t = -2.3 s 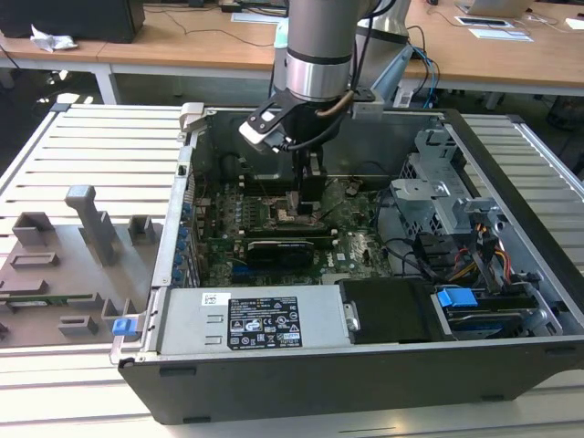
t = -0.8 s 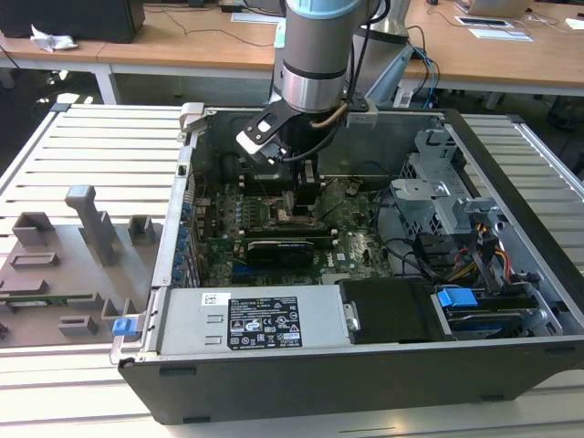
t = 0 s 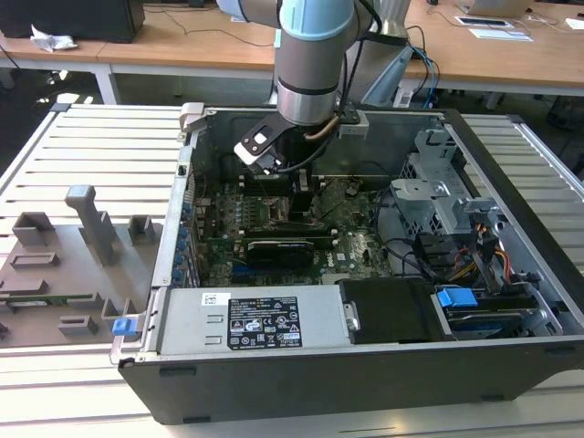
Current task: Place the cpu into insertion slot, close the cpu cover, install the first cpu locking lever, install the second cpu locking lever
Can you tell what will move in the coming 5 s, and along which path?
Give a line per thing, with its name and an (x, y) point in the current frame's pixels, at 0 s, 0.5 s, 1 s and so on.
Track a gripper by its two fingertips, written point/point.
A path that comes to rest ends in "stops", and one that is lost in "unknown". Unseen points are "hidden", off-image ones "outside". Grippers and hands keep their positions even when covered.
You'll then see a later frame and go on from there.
gripper: (295, 219)/(292, 201) (294, 220)/(291, 202) (293, 222)/(291, 203) (293, 223)/(290, 205) (293, 224)/(290, 205) (293, 224)/(290, 205) (293, 225)/(290, 203) (293, 220)/(290, 198) (292, 216)/(290, 202) (287, 210)/(286, 209) (285, 211)/(285, 211)

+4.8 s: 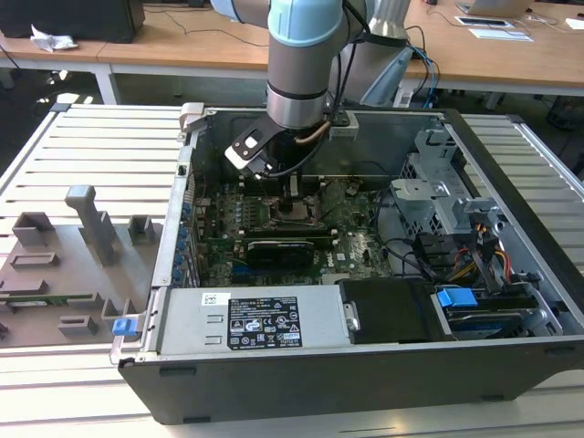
gripper: (285, 210)/(285, 210) (286, 212)/(286, 212) (296, 214)/(296, 213) (303, 211)/(303, 211) (304, 205)/(304, 205) (305, 194)/(305, 194) (307, 183)/(307, 183) (308, 170)/(308, 170) stops

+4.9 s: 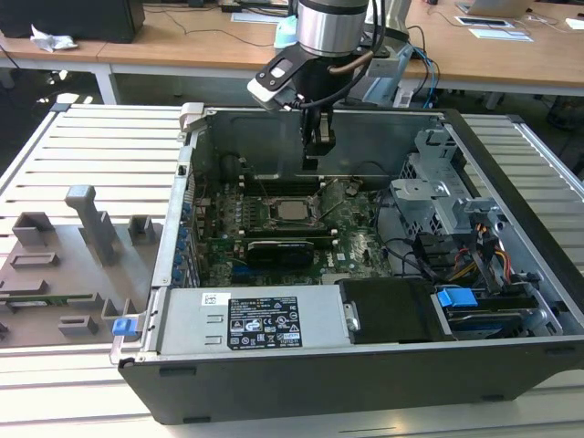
gripper: (309, 168)/(308, 168) (312, 168)/(312, 168) (326, 168)/(326, 168) (343, 169)/(343, 168) (358, 169)/(358, 168) (363, 168)/(363, 168) (362, 172)/(362, 172) (361, 176)/(361, 175) (360, 180)/(360, 180) (359, 182)/(359, 182) (359, 184)/(359, 184)

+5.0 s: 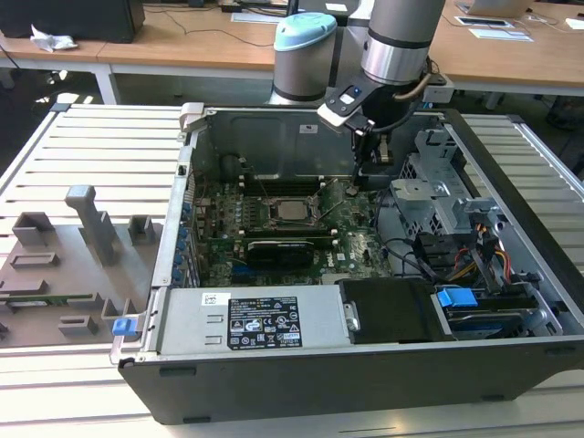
gripper: (359, 184)/(359, 184) (358, 187)/(358, 187) (357, 189)/(357, 189) (357, 192)/(357, 192) (356, 194)/(356, 194) (356, 196)/(356, 195) (352, 196)/(352, 196) (348, 196)/(348, 196) (344, 196)/(344, 196) (339, 196)/(339, 196) (334, 196)/(334, 196)

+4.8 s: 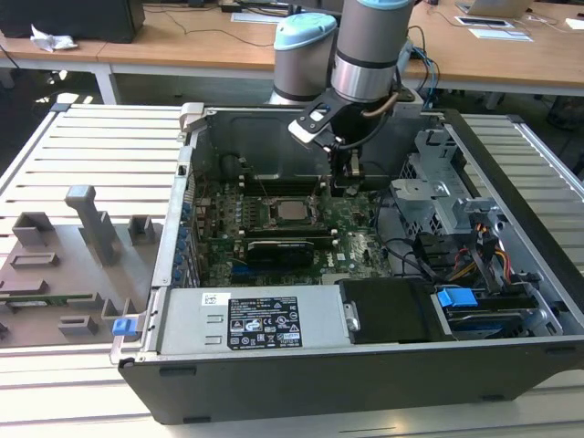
metal CPU socket cover: (318, 197) (316, 196) (315, 196) (314, 196) (304, 202) (293, 210) stops
gripper: (335, 196)/(335, 196) (331, 196)/(331, 196) (330, 196)/(330, 196) (328, 196)/(328, 196) (322, 196)/(322, 196) (317, 196)/(317, 196) (311, 197)/(311, 196) (304, 199)/(304, 198) (300, 200)/(300, 200) (296, 202)/(296, 201) (292, 202)/(292, 202)

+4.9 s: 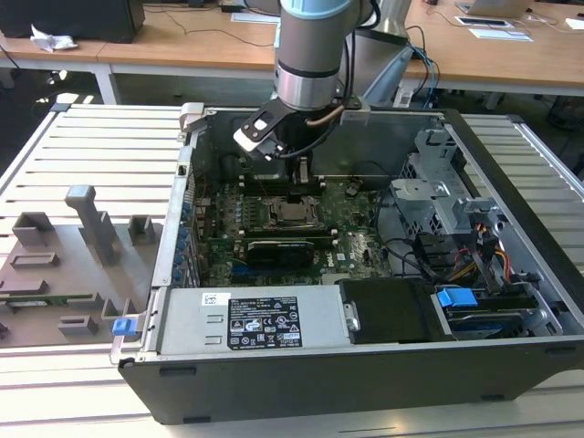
gripper: (293, 202)/(293, 202) (288, 203)/(288, 203) (284, 203)/(284, 203) (282, 206)/(282, 205) (275, 210)/(275, 210) (274, 212)/(274, 212) (274, 213)/(274, 213) (281, 212)/(281, 211) (292, 210)/(292, 209) (297, 205)/(297, 205) (299, 183)/(299, 183)

